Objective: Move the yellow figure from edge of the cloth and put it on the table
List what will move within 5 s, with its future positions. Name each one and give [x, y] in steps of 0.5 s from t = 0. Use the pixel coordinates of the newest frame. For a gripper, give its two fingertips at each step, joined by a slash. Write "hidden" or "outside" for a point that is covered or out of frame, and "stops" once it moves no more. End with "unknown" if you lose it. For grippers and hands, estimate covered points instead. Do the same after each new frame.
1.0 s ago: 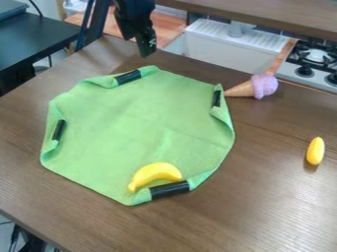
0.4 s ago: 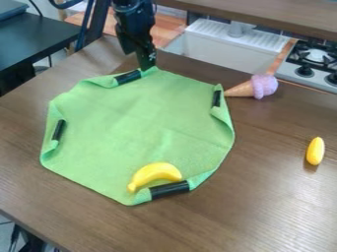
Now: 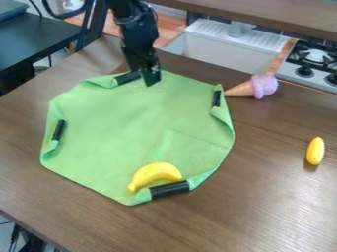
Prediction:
yellow toy banana: [155, 175] [155, 175] [155, 175] [155, 175] [155, 175] [155, 175] [155, 176] [158, 175] [170, 167] [182, 160] [214, 171]
black robot gripper: [153, 84]/[135, 69] [152, 93]/[136, 78] [157, 126]/[148, 105] [156, 145]/[148, 123] [156, 157]/[149, 133] [155, 169]/[149, 144] [160, 180]/[155, 157] [166, 186]/[163, 166] [179, 177]/[175, 161] [192, 168]/[187, 156] [224, 178]/[216, 165]

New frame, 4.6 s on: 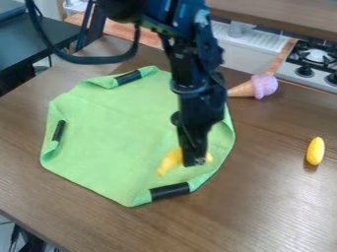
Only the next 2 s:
yellow toy banana: [184, 158] [221, 174] [258, 189] [272, 193] [271, 190]
black robot gripper: [194, 166]/[190, 155] [232, 181]/[223, 168] [270, 197]/[256, 180] [279, 189]/[260, 167] [269, 167]/[244, 137]

